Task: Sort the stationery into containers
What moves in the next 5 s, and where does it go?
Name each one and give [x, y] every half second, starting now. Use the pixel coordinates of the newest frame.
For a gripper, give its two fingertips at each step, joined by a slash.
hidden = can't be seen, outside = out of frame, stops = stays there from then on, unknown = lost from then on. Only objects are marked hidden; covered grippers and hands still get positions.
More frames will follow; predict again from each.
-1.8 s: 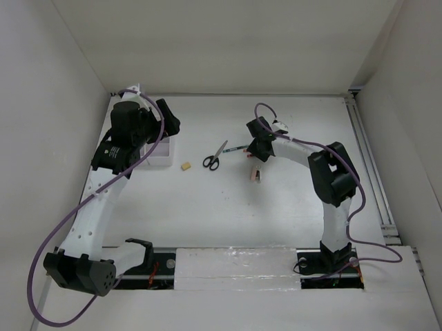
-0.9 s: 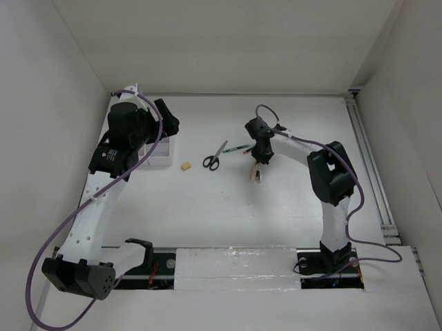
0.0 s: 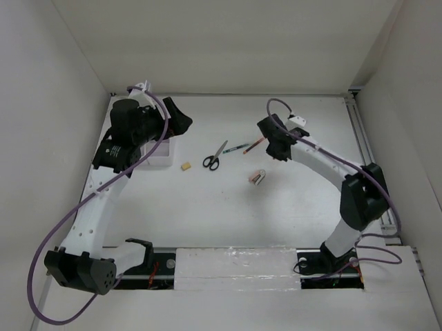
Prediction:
red pen: hidden [240, 129] [208, 138] [201, 142] [167, 117] [122, 125] [122, 128] hidden [135, 141] stops
robot's left gripper: [168, 125]/[191, 120] [199, 132]/[212, 131] [200, 131]/[212, 131] [201, 127]/[202, 127] [160, 101]/[162, 100] [109, 119]/[110, 118] [108, 120]/[109, 118] [117, 130]/[120, 125] [117, 129]/[130, 107] [109, 107]/[129, 86] [118, 115]/[139, 96]
robot's right gripper: [278, 153]/[278, 153] [243, 147]/[244, 147] [213, 151]/[213, 151] [201, 160]/[210, 148] [231, 159]/[247, 150] [238, 171]/[254, 161] [239, 175]/[254, 164] [239, 176]/[254, 164] [239, 159]/[259, 157] [239, 149]/[256, 154] [246, 145]/[260, 151]

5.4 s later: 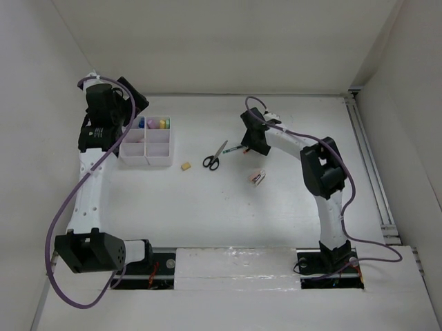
orange pen: [255, 145] [254, 145] [243, 137] [233, 130] [192, 130] [173, 128] [140, 120] [120, 121] [123, 133] [130, 136] [132, 139]
robot's left gripper: [122, 115]/[143, 97] [123, 114]/[144, 97] [132, 112]/[153, 96] [172, 121]/[185, 112] [178, 121]/[188, 114] [178, 117]/[179, 116] [117, 95]/[119, 94] [99, 113]/[101, 111] [109, 126]/[111, 124] [112, 130]/[117, 122] [108, 117]/[125, 97]
robot's right gripper: [249, 146]/[262, 152] [255, 148]/[260, 150] [265, 155]/[265, 155] [234, 136]/[234, 136] [188, 134]/[188, 134] [179, 142]/[191, 131] [218, 157]/[233, 149] [226, 163]/[242, 153] [233, 164]/[248, 155] [233, 165]/[248, 156] [231, 156]/[249, 151]

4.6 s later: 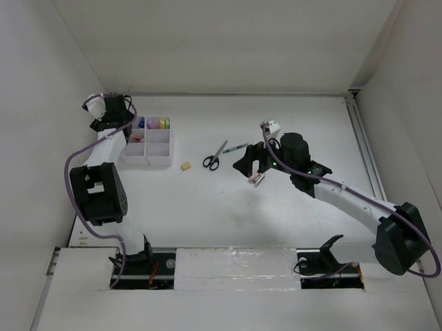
green pen: [237, 148] [237, 148] [237, 148] [237, 148] [237, 148] [236, 149] [234, 151] [232, 153] [196, 159] [170, 155] [154, 140]
robot's left gripper: [113, 132]/[123, 118] [104, 110]/[121, 88] [110, 103]/[130, 84] [118, 101]/[138, 83] [121, 101]/[141, 83] [121, 100]/[141, 83] [119, 99]/[140, 81] [152, 117]/[169, 105] [167, 142]/[180, 135] [169, 147]/[176, 143] [163, 139]/[164, 138]
robot's right gripper: [233, 165]/[248, 156] [231, 150]/[252, 149] [226, 141]/[243, 150] [230, 145]/[244, 155] [230, 146]/[243, 156] [234, 148]/[243, 155] [242, 155]/[242, 155] [244, 161]/[244, 161] [188, 160]/[188, 160] [175, 161]/[175, 161] [173, 162]/[187, 151]

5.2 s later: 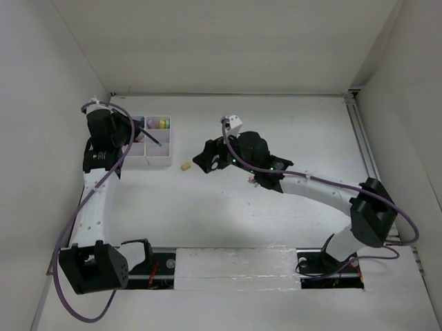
green pen: [147, 134] [124, 123] [125, 126] [130, 132] [131, 136] [133, 140] hidden hidden hidden hidden hidden
small pink stapler: [257, 177] [257, 177] [257, 177] [257, 177] [257, 177] [257, 177] [257, 177] hidden hidden hidden [187, 155]
robot's left gripper: [138, 124]/[139, 123] [108, 118]/[109, 116] [108, 114]/[109, 113] [116, 128]/[119, 122] [116, 113]/[130, 92] [116, 113]/[137, 96] [139, 142]/[160, 132] [141, 139]/[162, 130] [147, 141]/[167, 133] [164, 153]/[180, 146] [170, 157]/[183, 149]
robot's right gripper: [193, 159]/[211, 149] [219, 171]/[237, 160] [226, 177]/[244, 166] [229, 177]/[246, 166] [233, 174]/[253, 165] [257, 171]/[278, 177] [249, 173]/[266, 181] [252, 176]/[265, 182] [253, 179]/[259, 181] [210, 163]/[216, 160] [179, 162]/[184, 157]

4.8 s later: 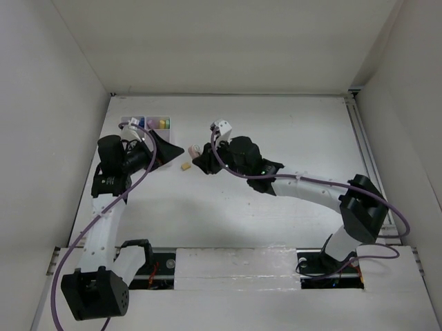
small pink stapler: [195, 153] [175, 157] [173, 158] [158, 146] [149, 128] [148, 125] [152, 131] [156, 133] [162, 139] [163, 143] [163, 143]
robot's left gripper: [168, 157]/[183, 149] [171, 154]/[181, 149] [174, 151]/[177, 149] [153, 141]/[157, 138] [136, 125]/[139, 120] [137, 121]/[140, 116] [143, 129]/[146, 124] [148, 131]/[151, 126] [150, 134]/[155, 126] [142, 125]/[155, 103] [122, 117]/[143, 97]
robot's right gripper: [192, 160]/[198, 157] [173, 164]/[177, 159] [172, 164]/[177, 159] [187, 167]/[207, 155] [215, 168]/[236, 158] [222, 167]/[243, 158] [224, 169]/[245, 159] [226, 169]/[247, 160] [226, 169]/[247, 160] [226, 166]/[248, 158] [216, 153]/[235, 154]

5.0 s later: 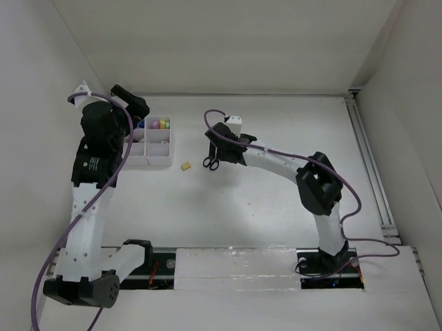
black-handled scissors: [215, 157] [215, 157] [214, 157] [218, 160] [216, 165] [198, 163] [182, 160] [157, 146] [133, 133] [125, 138] [130, 145]
robot's left gripper: [121, 119]/[143, 99] [124, 139]/[148, 125] [126, 138]/[149, 124] [134, 137]/[157, 125] [172, 150]/[190, 142] [181, 148]/[194, 144] [189, 145]/[190, 145] [161, 135]/[162, 135] [113, 126]/[113, 125] [103, 134]/[103, 133] [111, 142]/[112, 141]
robot's right gripper: [216, 153]/[234, 155] [220, 161]/[234, 163] [218, 161]/[226, 162] [225, 164]/[225, 164] [216, 162]/[216, 162] [197, 165]/[197, 165] [195, 166]/[195, 166] [200, 164]/[222, 154] [220, 167]/[242, 157] [224, 172]/[245, 162] [224, 173]/[245, 162]

